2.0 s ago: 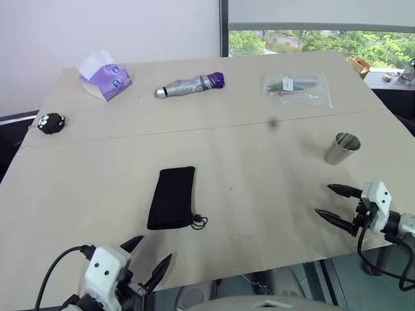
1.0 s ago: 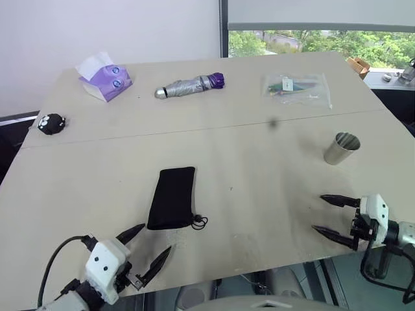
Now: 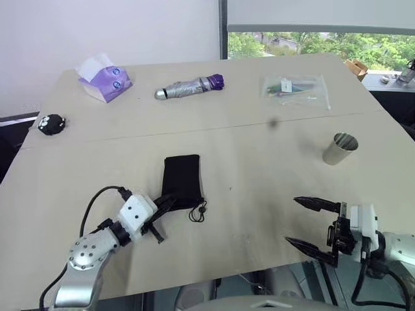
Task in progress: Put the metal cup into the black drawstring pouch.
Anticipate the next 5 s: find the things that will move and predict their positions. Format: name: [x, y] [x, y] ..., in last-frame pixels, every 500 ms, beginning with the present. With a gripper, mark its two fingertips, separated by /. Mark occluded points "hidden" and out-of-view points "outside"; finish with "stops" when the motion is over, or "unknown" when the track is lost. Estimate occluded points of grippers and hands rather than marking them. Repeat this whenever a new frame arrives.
black drawstring pouch: [182, 183] [219, 148] [233, 123] [239, 132] [253, 138] [258, 138] [255, 131] [251, 129] [249, 131] [248, 133] [246, 133]
metal cup: [342, 148] [339, 148] [340, 148] [341, 150] [292, 130] [273, 142] [272, 135] [264, 133] [263, 135] [257, 141] [255, 141]
left gripper: [173, 194]/[176, 198] [207, 141]/[211, 144] [226, 111]/[230, 116] [233, 118]/[236, 122] [254, 120]/[257, 125] [261, 125]/[263, 129] [261, 128]/[263, 133] [257, 128]/[259, 132] [257, 126]/[259, 131] [256, 123]/[258, 127] [253, 123]/[255, 127]
right gripper: [293, 199]/[285, 237] [332, 135]/[305, 163] [350, 136]/[331, 161] [346, 141]/[334, 160] [290, 130]/[282, 137] [269, 142]/[261, 148] [273, 133]/[263, 138] [271, 133]/[256, 139] [268, 129]/[252, 144] [288, 143]/[269, 159] [276, 144]/[270, 148]

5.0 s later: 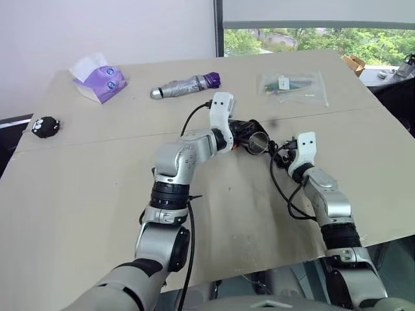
black drawstring pouch: [246, 133] [249, 128] [254, 119] [254, 119] [248, 124] [245, 124] [241, 123] [244, 123] [248, 121] [231, 130] [227, 136]
left gripper: [253, 123]/[255, 127] [249, 114]/[255, 118] [245, 96]/[259, 99] [247, 76]/[268, 84] [247, 65]/[272, 80] [248, 69]/[270, 87] [255, 64]/[262, 65] [255, 62]/[262, 64] [250, 87]/[267, 91] [248, 53]/[262, 69] [252, 67]/[258, 77]
right gripper: [276, 144]/[270, 148] [283, 121]/[280, 123] [277, 72]/[273, 76] [271, 51]/[267, 55] [263, 50]/[259, 55] [252, 53]/[248, 58] [259, 36]/[254, 41] [257, 33]/[253, 38] [257, 15]/[253, 20] [250, 36]/[246, 42] [253, 56]/[250, 62]

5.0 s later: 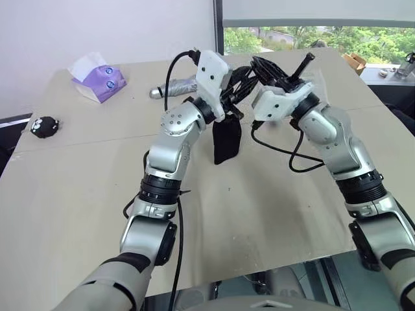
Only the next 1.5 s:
black drawstring pouch: [227, 136] [235, 131] [254, 126] [271, 135]
left gripper: [252, 67]/[258, 77] [255, 78]/[259, 85] [246, 100]/[254, 109] [217, 124]/[231, 139]
right gripper: [253, 56]/[250, 62] [271, 36]/[268, 39] [296, 19]/[289, 21] [296, 67]/[288, 75]

